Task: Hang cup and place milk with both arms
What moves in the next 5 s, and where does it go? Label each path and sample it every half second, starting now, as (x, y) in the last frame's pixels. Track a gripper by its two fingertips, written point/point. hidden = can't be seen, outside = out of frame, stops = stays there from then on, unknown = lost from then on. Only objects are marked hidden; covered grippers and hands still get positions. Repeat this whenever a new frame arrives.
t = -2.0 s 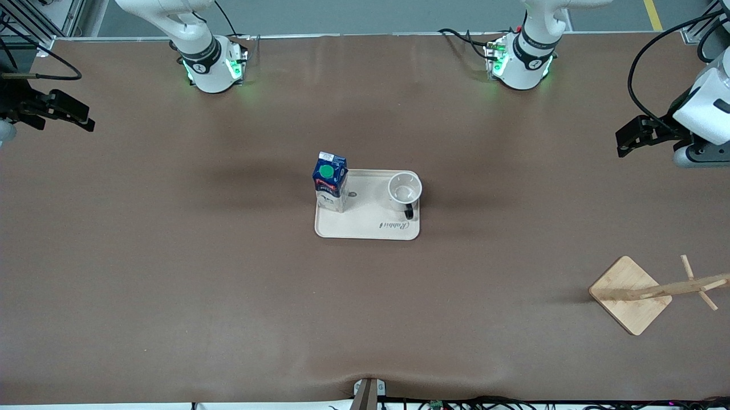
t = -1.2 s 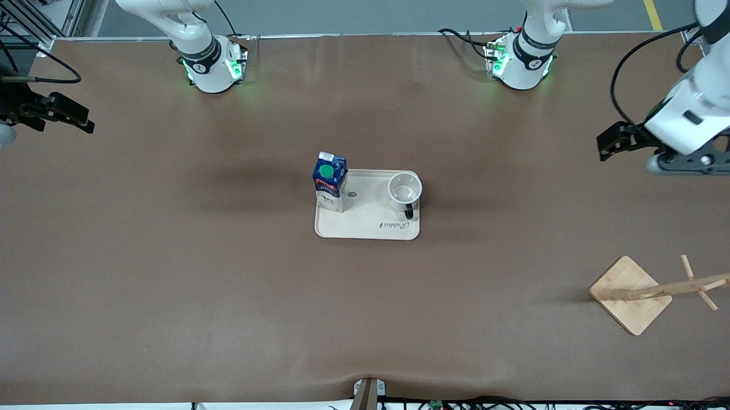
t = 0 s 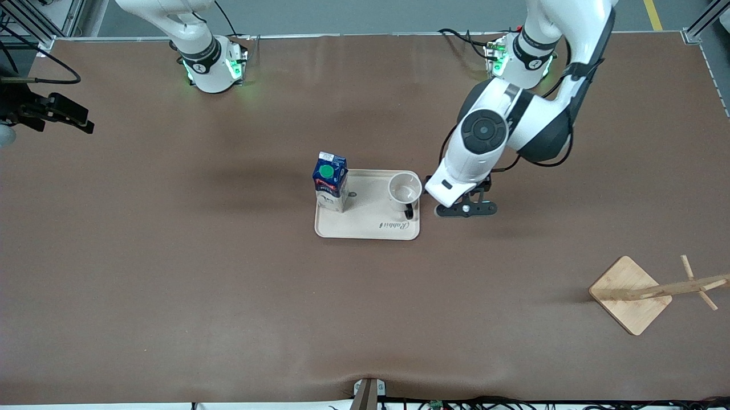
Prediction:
white smiley mug: (405, 191) (405, 191) (407, 192) (429, 202) (467, 218) (504, 234) (558, 248) (623, 260) (653, 264) (673, 265) (681, 281)
robot's left gripper: (435, 192)/(469, 191) (407, 194)/(435, 189) (416, 191)/(430, 188) (417, 194)/(419, 193) (426, 208)/(428, 208) (497, 226)/(499, 226) (611, 241)/(614, 240) (653, 253)/(656, 252) (686, 261)/(690, 260) (697, 260)/(700, 259) (699, 258)/(703, 258)
robot's right gripper: (45, 127)/(91, 129) (42, 128)/(87, 130) (43, 128)/(87, 131) (43, 129)/(88, 131) (43, 129)/(88, 131) (45, 131)/(90, 133) (46, 131)/(90, 134) (48, 133)/(92, 135) (54, 137)/(98, 139) (68, 146)/(111, 147) (68, 146)/(111, 147)

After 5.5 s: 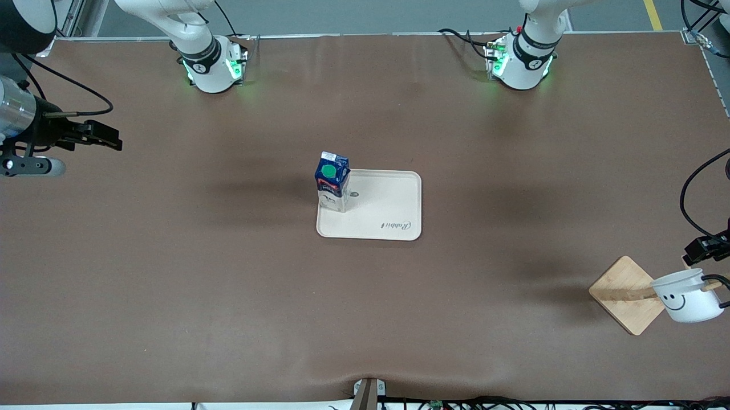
robot's left gripper: (689, 262)/(714, 257) (666, 236)/(711, 231) (652, 206)/(699, 203) (639, 184)/(687, 182) (636, 179)/(685, 178) (638, 176)/(689, 175) (621, 158)/(671, 159) (624, 154)/(674, 155) (627, 163)/(678, 164) stops
robot's right gripper: (75, 146)/(119, 146) (85, 146)/(127, 144) (100, 150)/(141, 147) (118, 161)/(158, 158) (161, 153)/(200, 153) (204, 156)/(241, 158) (269, 155)/(303, 163) (301, 160)/(333, 171) (310, 161)/(341, 173) (315, 159)/(346, 170) (319, 162)/(349, 172)

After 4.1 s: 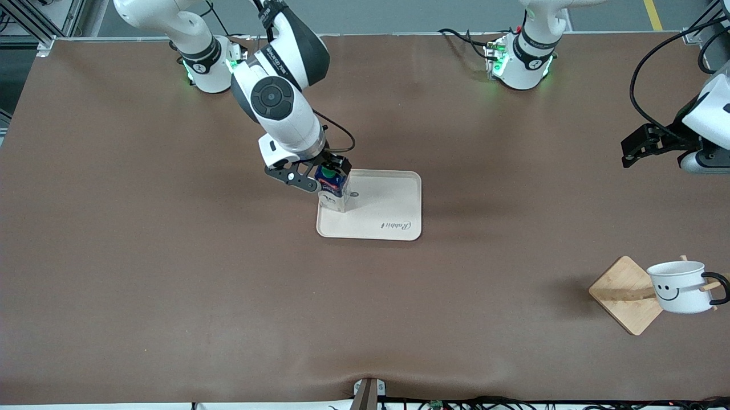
blue and white milk carton: (332, 181) (332, 181) (332, 181) (332, 181) (333, 182) (340, 187) (289, 188) (231, 189) (187, 189) (162, 189) (154, 188)
robot's right gripper: (310, 161)/(341, 172) (316, 160)/(347, 170) (318, 163)/(349, 172) (316, 164)/(347, 174) (321, 167)/(343, 174) (327, 170)/(349, 178) (293, 170)/(314, 178) (212, 177)/(234, 182) (137, 182)/(158, 186) (119, 182)/(140, 184) (128, 177)/(147, 179)

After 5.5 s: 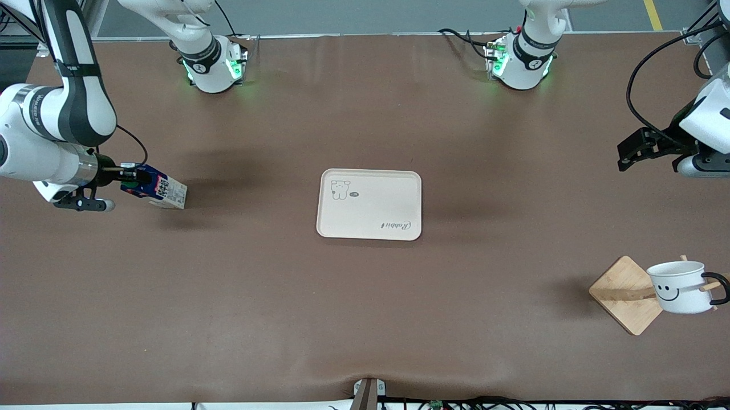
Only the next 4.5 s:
robot's right gripper: (127, 177)/(148, 179) (122, 177)/(153, 179) (122, 177)/(153, 179) (123, 177)/(153, 179) (123, 177)/(154, 179) (113, 180)/(145, 181) (55, 184)/(98, 182) (38, 140)/(85, 137) (24, 130)/(74, 128) (27, 132)/(76, 129)

